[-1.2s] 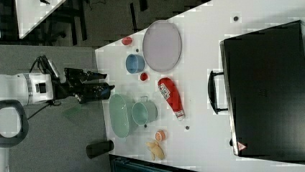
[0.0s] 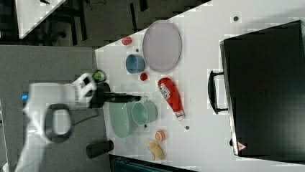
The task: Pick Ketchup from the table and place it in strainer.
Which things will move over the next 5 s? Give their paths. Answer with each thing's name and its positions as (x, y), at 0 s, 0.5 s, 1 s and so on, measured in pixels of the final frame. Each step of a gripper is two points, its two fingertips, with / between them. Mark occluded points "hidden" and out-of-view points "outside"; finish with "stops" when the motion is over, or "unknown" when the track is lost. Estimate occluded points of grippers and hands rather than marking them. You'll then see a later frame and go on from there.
red ketchup bottle: (172, 97) (172, 97) (172, 97) (170, 97) (165, 95) (153, 93) (110, 90) (97, 100) (102, 116) (110, 116) (118, 115)
black robot gripper: (140, 98)/(134, 99) (163, 97)/(157, 94) (170, 93)/(163, 91) (174, 95)/(167, 92) (173, 96)/(166, 93) (163, 95)/(157, 92) (121, 90)/(115, 89) (106, 102)/(102, 101) (111, 119)/(108, 117) (104, 113)/(101, 109) (98, 107)/(94, 101)

